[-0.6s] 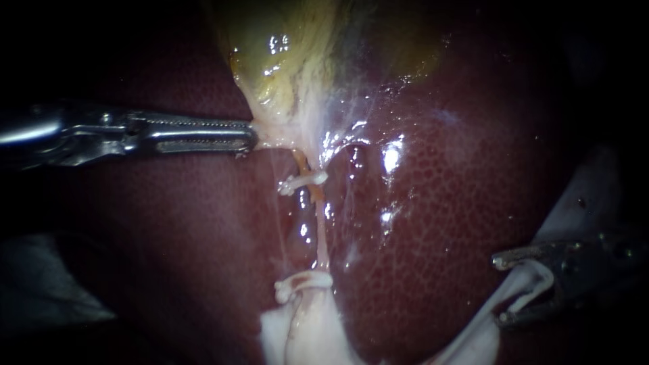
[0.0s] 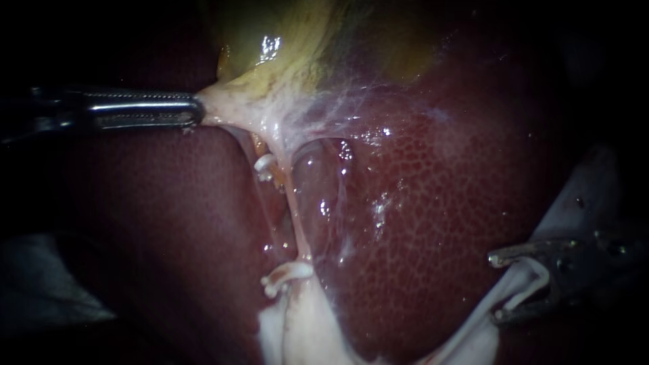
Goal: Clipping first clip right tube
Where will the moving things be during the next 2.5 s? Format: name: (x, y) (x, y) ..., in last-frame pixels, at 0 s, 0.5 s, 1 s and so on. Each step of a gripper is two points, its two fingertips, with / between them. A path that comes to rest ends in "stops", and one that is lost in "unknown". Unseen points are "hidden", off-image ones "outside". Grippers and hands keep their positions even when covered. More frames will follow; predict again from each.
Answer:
white surgical clip: (524, 283) (435, 265) (370, 245) (325, 242) (302, 251) (297, 261)
right gripper: (490, 259)/(494, 319) (402, 242)/(402, 302) (340, 224)/(334, 278) (300, 224)/(289, 271) (273, 237)/(267, 279) (262, 248)/(265, 291)

